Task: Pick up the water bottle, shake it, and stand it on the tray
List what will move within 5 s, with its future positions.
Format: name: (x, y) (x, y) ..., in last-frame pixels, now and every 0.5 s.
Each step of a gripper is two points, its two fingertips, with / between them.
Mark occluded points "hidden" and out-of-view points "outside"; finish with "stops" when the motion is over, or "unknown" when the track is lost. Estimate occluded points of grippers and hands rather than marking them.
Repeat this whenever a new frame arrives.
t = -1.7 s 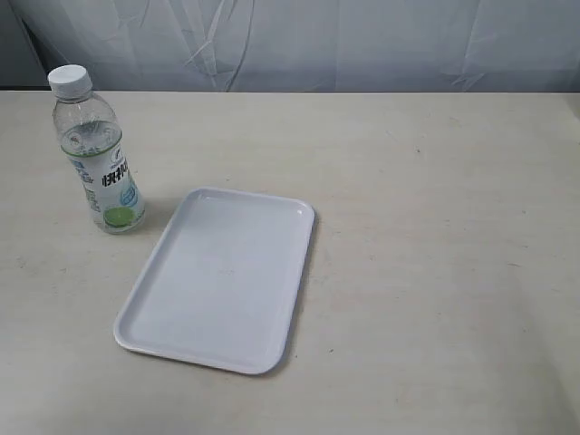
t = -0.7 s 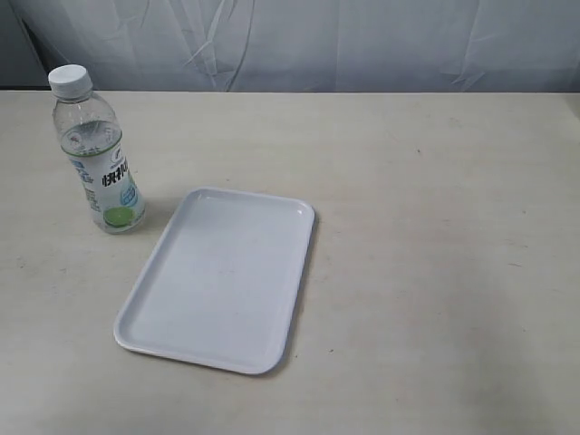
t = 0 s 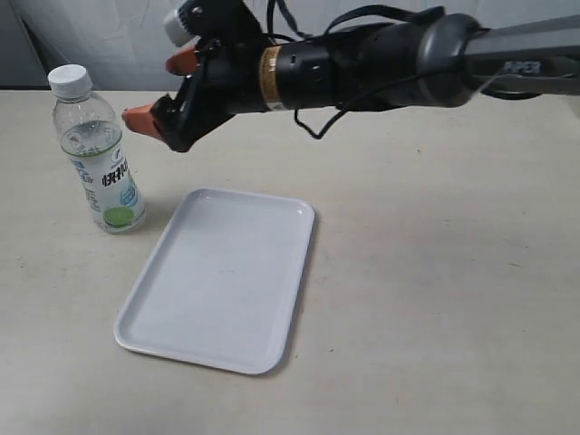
clear water bottle with white cap: (99, 153) (99, 153) (99, 153) (109, 156) (139, 164) (169, 171) (198, 186) (224, 194) (238, 175) (263, 162) (322, 124)
robot's right gripper: (129, 120)/(172, 68) (62, 119)/(116, 75) (46, 131)/(101, 91) (51, 159)/(103, 119) (56, 152)/(99, 121) outside (131, 67)/(196, 31) outside (185, 16)/outside (297, 118)/(363, 100) (251, 139)/(313, 114)

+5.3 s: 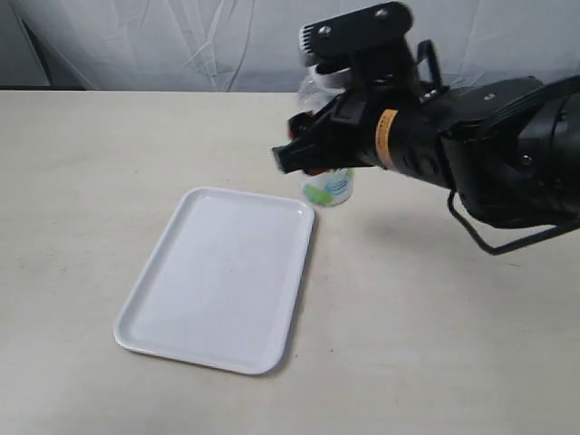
clear water bottle with white cap: (327, 133) (270, 185) (253, 207) (226, 213) (217, 218) stops
robot's right gripper: (290, 133)/(351, 107) (245, 211)/(296, 179) (206, 217)/(255, 183) (184, 239)/(229, 201) (172, 280)/(228, 219) (179, 237)/(240, 176) (177, 177)/(248, 115) (209, 67)/(285, 14) outside outside outside

